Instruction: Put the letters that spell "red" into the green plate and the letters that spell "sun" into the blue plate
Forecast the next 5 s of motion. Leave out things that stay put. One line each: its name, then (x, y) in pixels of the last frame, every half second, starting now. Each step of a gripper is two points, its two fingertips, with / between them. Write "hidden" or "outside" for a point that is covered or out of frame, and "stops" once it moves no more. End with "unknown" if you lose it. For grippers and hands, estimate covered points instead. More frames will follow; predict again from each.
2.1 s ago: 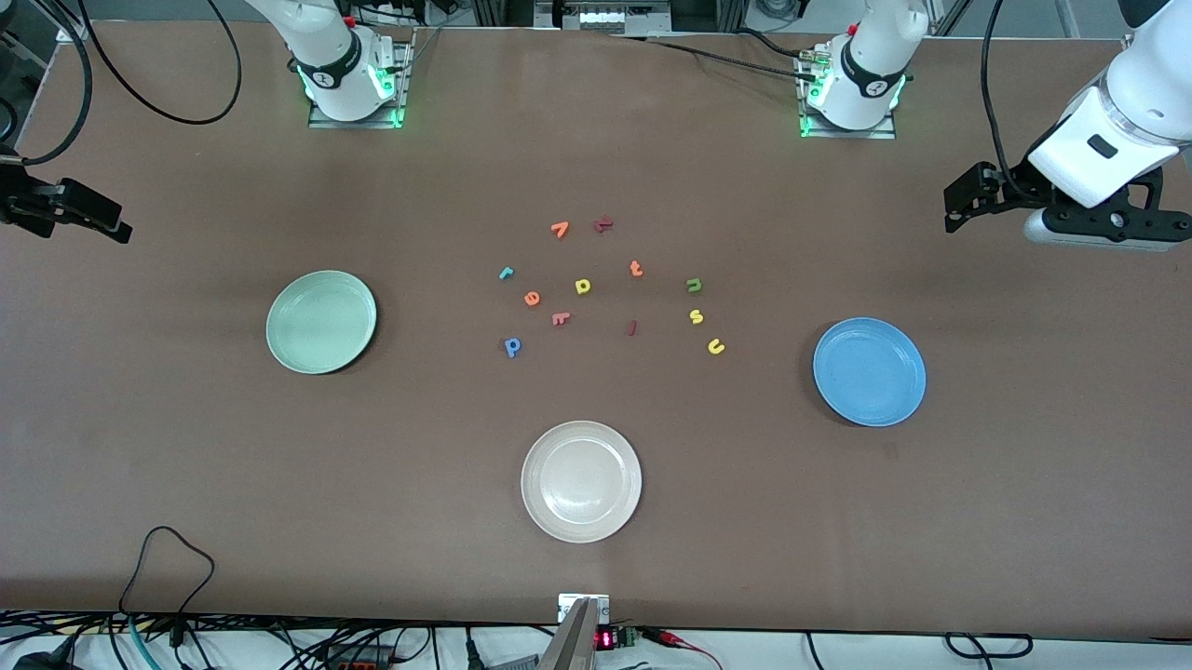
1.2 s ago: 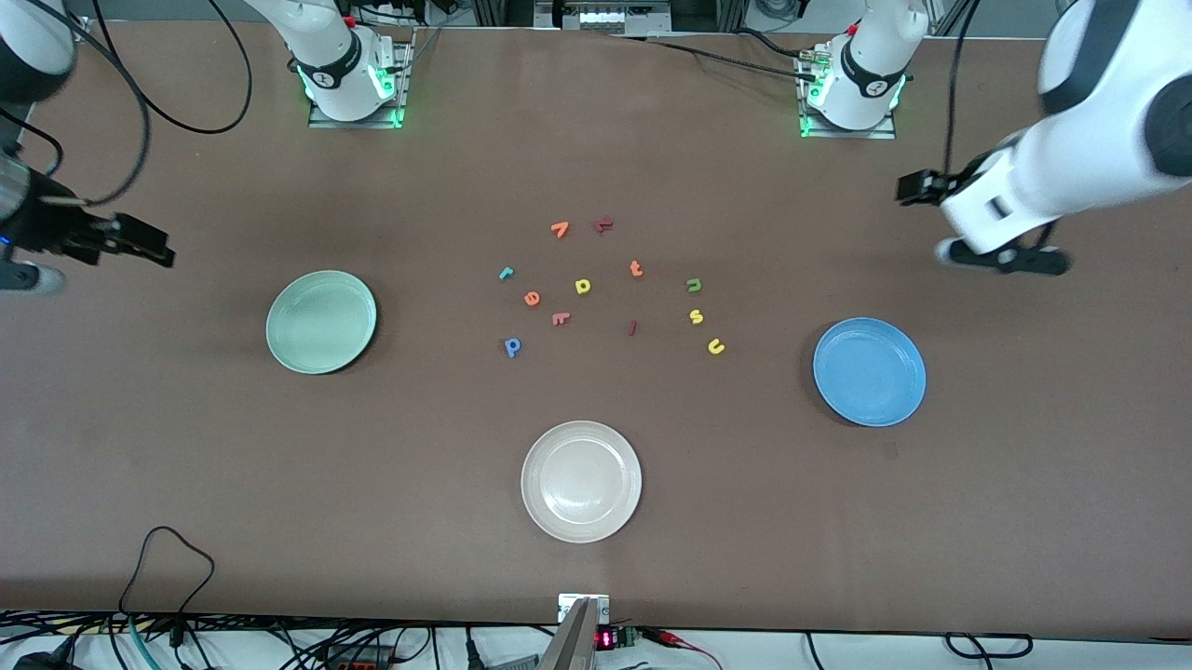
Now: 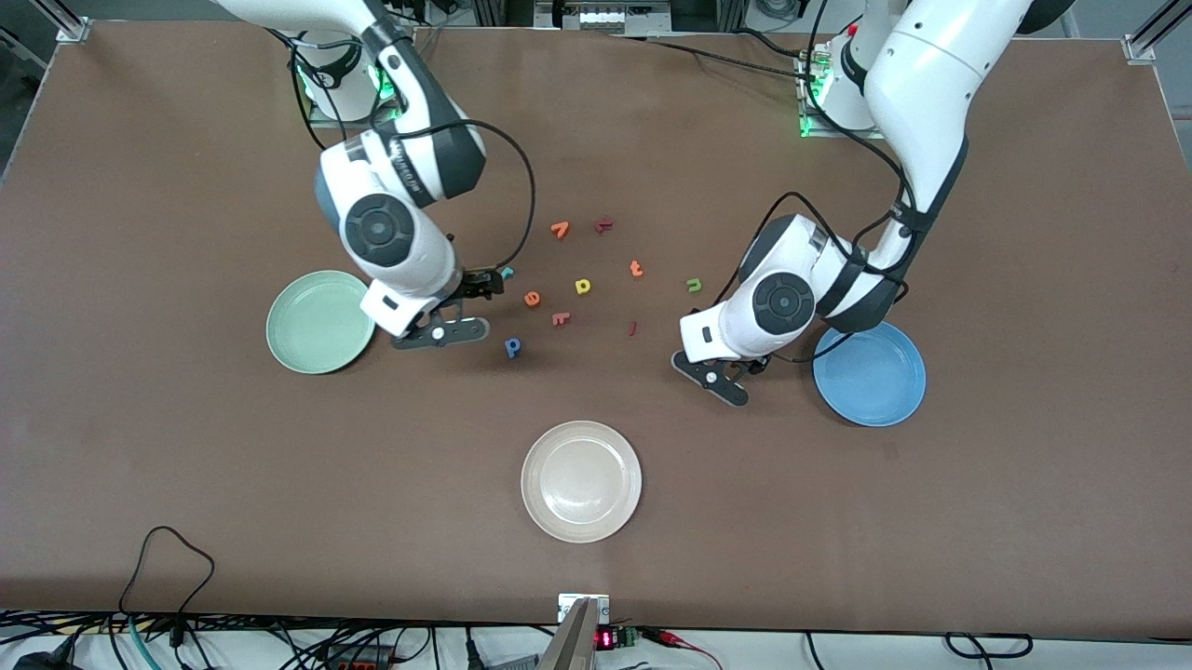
robot's left gripper: (694, 337)/(733, 362) (700, 340)/(728, 358) (704, 337)/(731, 354) (707, 339)/(730, 355) (713, 345)/(724, 353) (788, 355)/(801, 362) (850, 359)/(865, 365) (763, 328)/(808, 352) (672, 307)/(714, 333) (678, 312)/(722, 319) (676, 313)/(704, 316)
robot's right gripper: (429, 303)/(483, 295) (432, 297)/(485, 288) (454, 280)/(497, 270) (468, 274)/(500, 266) (488, 282)/(511, 277) (492, 279)/(517, 275) (496, 278)/(520, 273) (497, 278)/(519, 274) stops

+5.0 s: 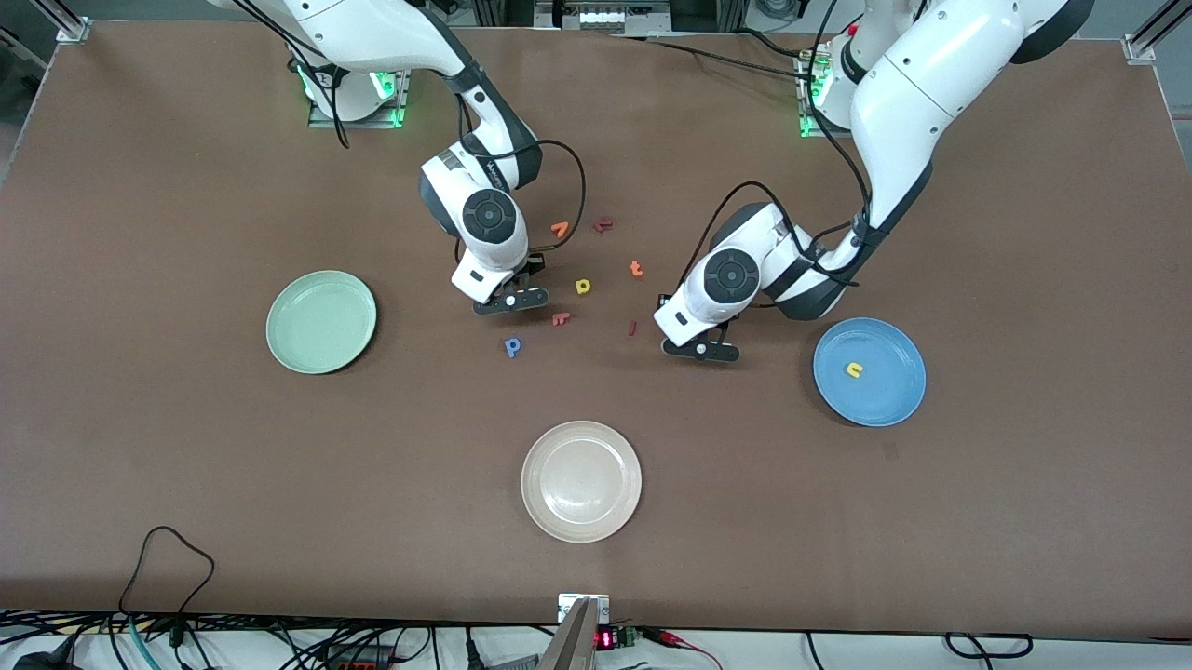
robot's left gripper: (676, 313)/(704, 316) (692, 313)/(703, 314) (780, 320)/(793, 321) (875, 350)/(888, 352) (843, 339)/(880, 350) (743, 293)/(792, 310) (677, 283)/(724, 288) (677, 283)/(720, 285) (683, 285)/(711, 286) (688, 287)/(702, 288) (748, 301)/(764, 302)
robot's right gripper: (505, 280)/(514, 278) (477, 308)/(486, 307) (299, 358)/(309, 359) (309, 327)/(318, 327) (319, 319)/(330, 319) (301, 318)/(344, 317) (386, 305)/(435, 292) (465, 311)/(511, 291) (503, 313)/(532, 301) (517, 307)/(539, 298) (523, 301)/(544, 292)

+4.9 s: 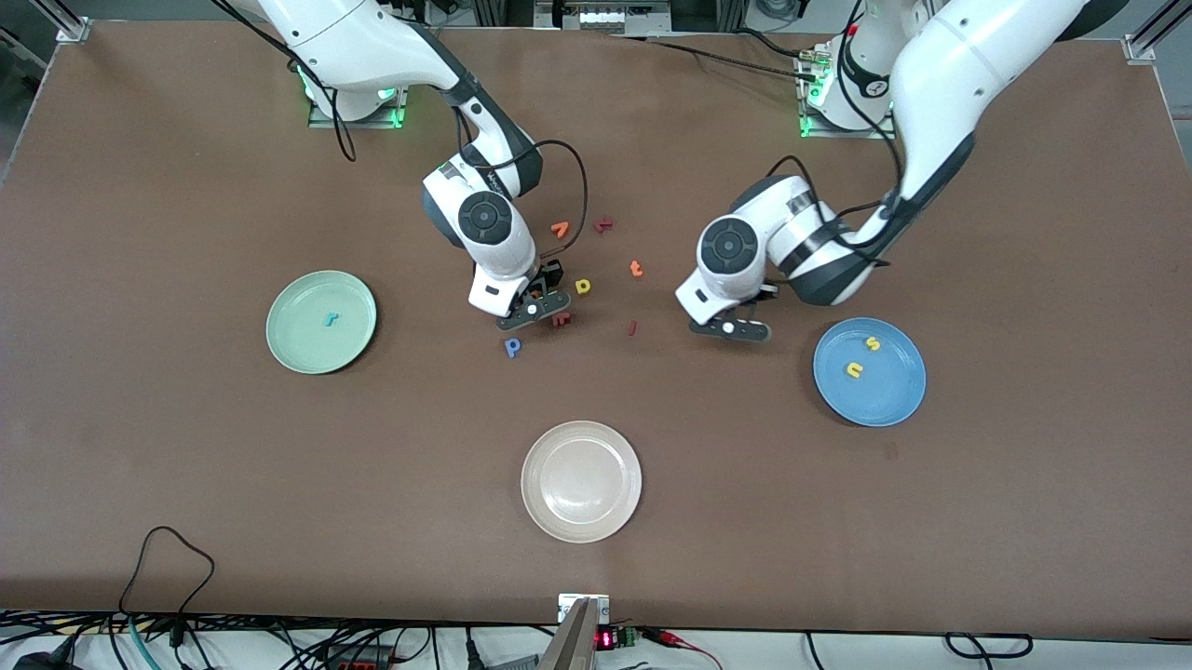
orange letter e: hidden hidden hidden hidden hidden (330, 345) (315, 333) hidden hidden (311, 329) (311, 329)
robot's left gripper: (732, 296)/(748, 297) (825, 334)/(842, 339) (869, 366)/(884, 372) (868, 367)/(895, 379) (853, 341)/(904, 368) (867, 288)/(926, 318) (922, 258)/(991, 273) (966, 275)/(1040, 282) (945, 242)/(1019, 251) stops
robot's right gripper: (522, 302)/(543, 293) (524, 301)/(542, 294) (526, 301)/(539, 296) (527, 305)/(541, 300) (412, 339)/(428, 338) (310, 338)/(325, 339) (320, 325)/(334, 324) (297, 325)/(320, 325) (331, 349)/(382, 339) (442, 355)/(484, 339) (496, 346)/(521, 334)

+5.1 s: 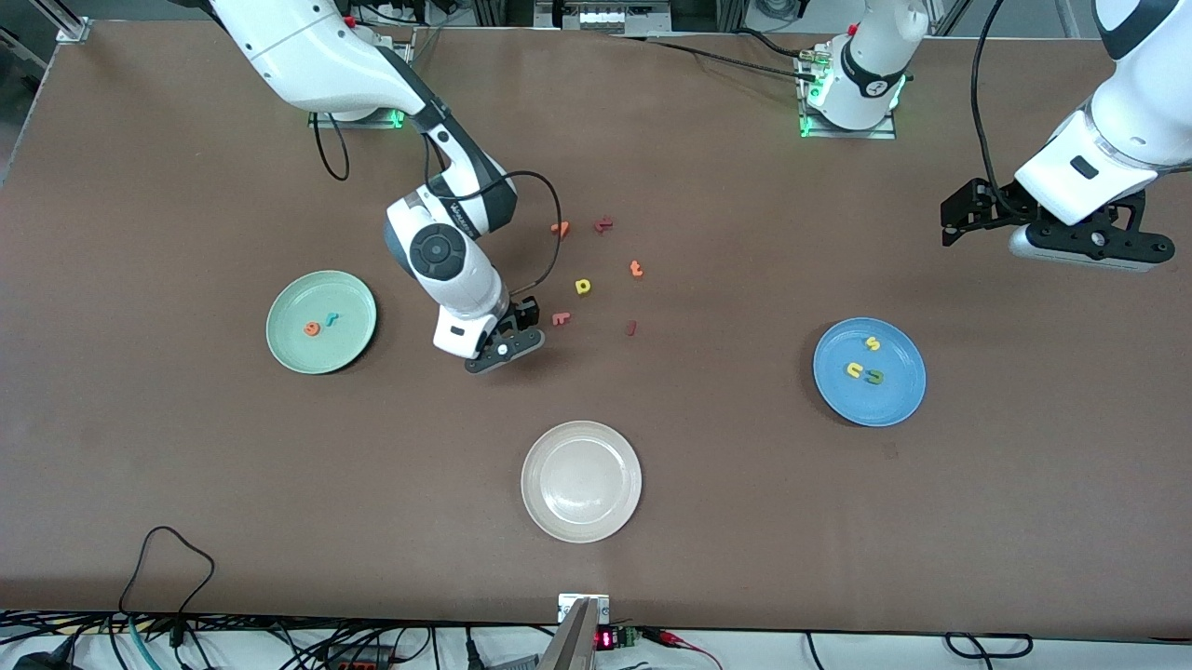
robot's right gripper: (499, 345)/(524, 333) (499, 349)/(524, 338) (501, 351)/(525, 339) (498, 353)/(521, 341) (502, 352)/(518, 344) (508, 350)/(521, 344) (399, 369)/(415, 366) (343, 331)/(358, 330) (339, 311)/(354, 310) (319, 323)/(358, 322) (219, 336)/(284, 337)

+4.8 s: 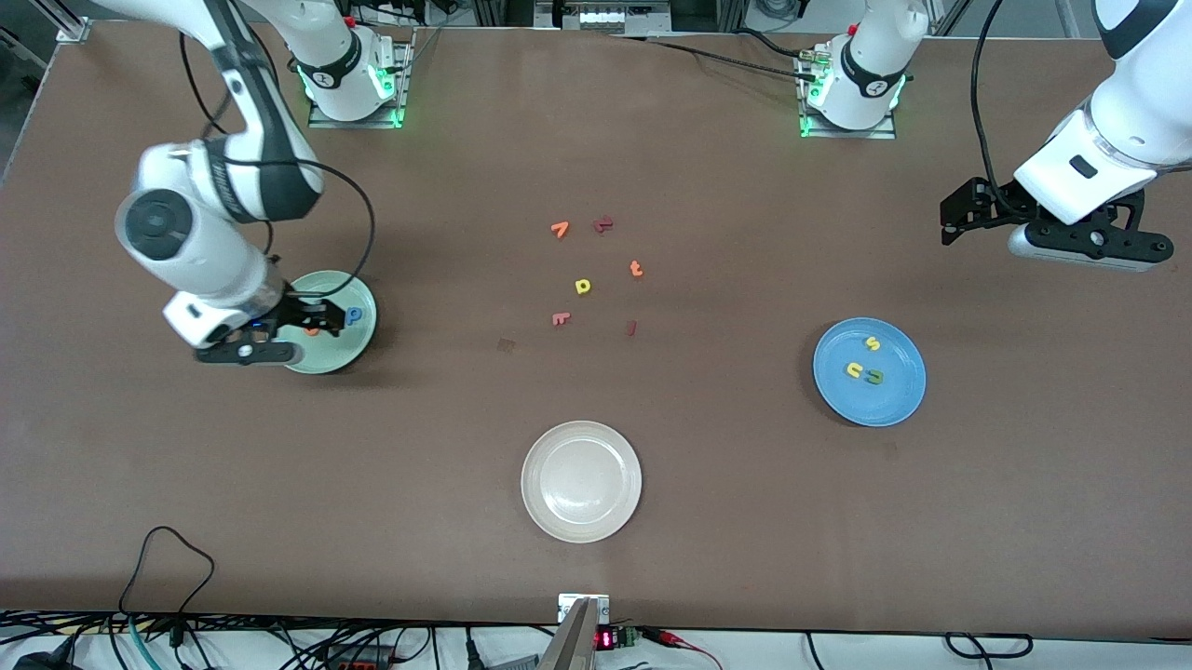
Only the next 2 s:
robot's right gripper: (276, 333)/(333, 332) (127, 316)/(195, 326) (19, 269)/(90, 278) (35, 264)/(105, 272) (48, 224)/(120, 230)

